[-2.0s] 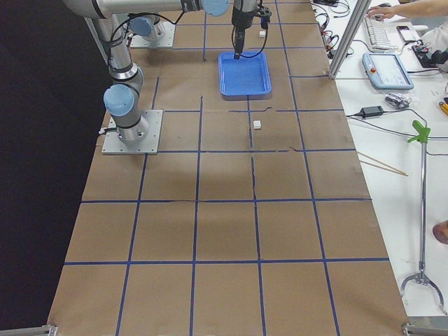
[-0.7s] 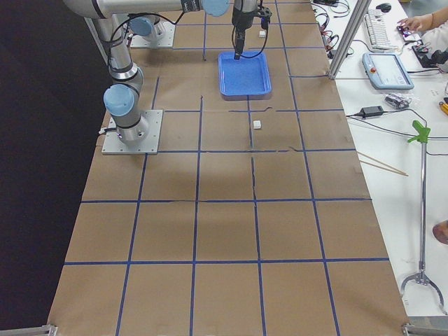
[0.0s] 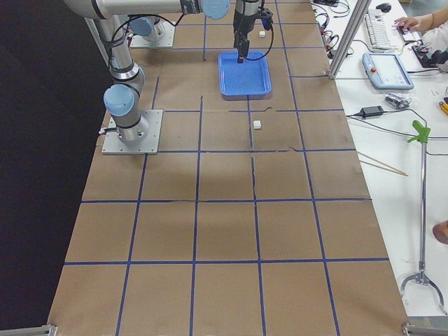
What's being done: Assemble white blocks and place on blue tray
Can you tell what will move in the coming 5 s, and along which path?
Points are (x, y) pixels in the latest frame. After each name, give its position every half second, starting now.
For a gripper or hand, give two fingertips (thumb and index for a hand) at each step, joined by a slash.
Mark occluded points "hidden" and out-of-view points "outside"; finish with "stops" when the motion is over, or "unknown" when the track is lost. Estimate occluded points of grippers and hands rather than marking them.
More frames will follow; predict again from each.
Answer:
small white block: (262, 34) hidden hidden hidden (262, 34) (262, 34) (262, 34) (261, 30) (259, 35) (256, 45) (252, 55)
robot's left gripper: outside outside outside outside/(254, 5) (264, 17)/(262, 25) (265, 28)/(264, 36) (264, 33)/(263, 37) (265, 30)/(263, 34) (264, 30)/(260, 32) (263, 40)/(258, 41) (256, 57)/(250, 57)
robot's right gripper: (236, 49)/(240, 63) (235, 59)/(248, 72) (243, 77)/(264, 84) (253, 90)/(274, 91) (248, 109)/(268, 109) (246, 120)/(264, 119) (246, 124)/(264, 122) (248, 126)/(266, 124) (248, 126)/(266, 124) (249, 127)/(264, 125) (253, 127)/(261, 126)

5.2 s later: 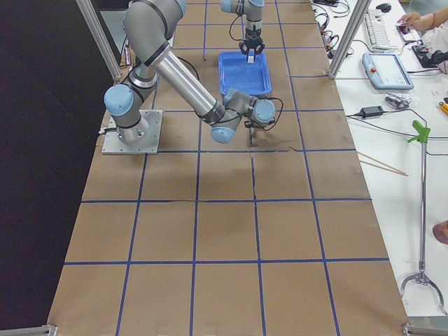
small white block: (251, 59) (246, 67) hidden hidden hidden hidden hidden hidden hidden hidden hidden
person's hand: (404, 24)/(398, 22) (404, 24)/(398, 22) (404, 24)/(398, 22) (404, 24)/(398, 22) (404, 24)/(398, 22) (424, 32)/(424, 32) (438, 37)/(443, 39) outside outside outside outside
robot's left gripper: (254, 61)/(248, 61) (249, 69)/(243, 69) (248, 73)/(242, 73) (254, 66)/(239, 65) (253, 37)/(236, 38) (245, 8)/(229, 13) outside outside outside stops
robot's right gripper: (255, 126)/(262, 125) (259, 121)/(267, 120) (257, 113)/(265, 112) (255, 109)/(262, 109) (252, 98)/(259, 98) (248, 82)/(255, 82) (245, 70)/(251, 70) (241, 74)/(248, 74) (242, 77)/(248, 77) stops

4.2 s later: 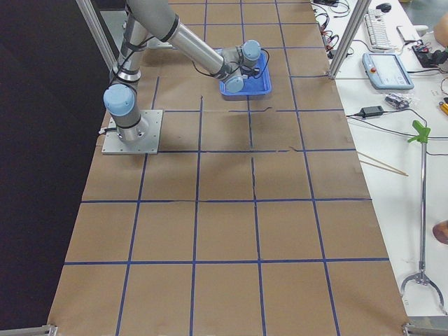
person's hand: outside outside outside outside outside (423, 42)/(418, 39) (420, 39)/(415, 36) (415, 34)/(410, 30) (410, 29)/(405, 24) stops

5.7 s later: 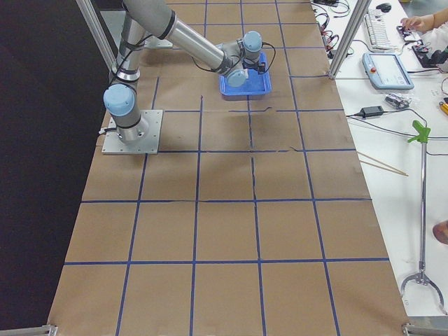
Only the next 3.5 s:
robot's right gripper: (242, 71)/(258, 73) (242, 67)/(258, 74) (243, 63)/(254, 76) (238, 57)/(242, 71) (234, 47)/(234, 60) (233, 41)/(233, 55) stops

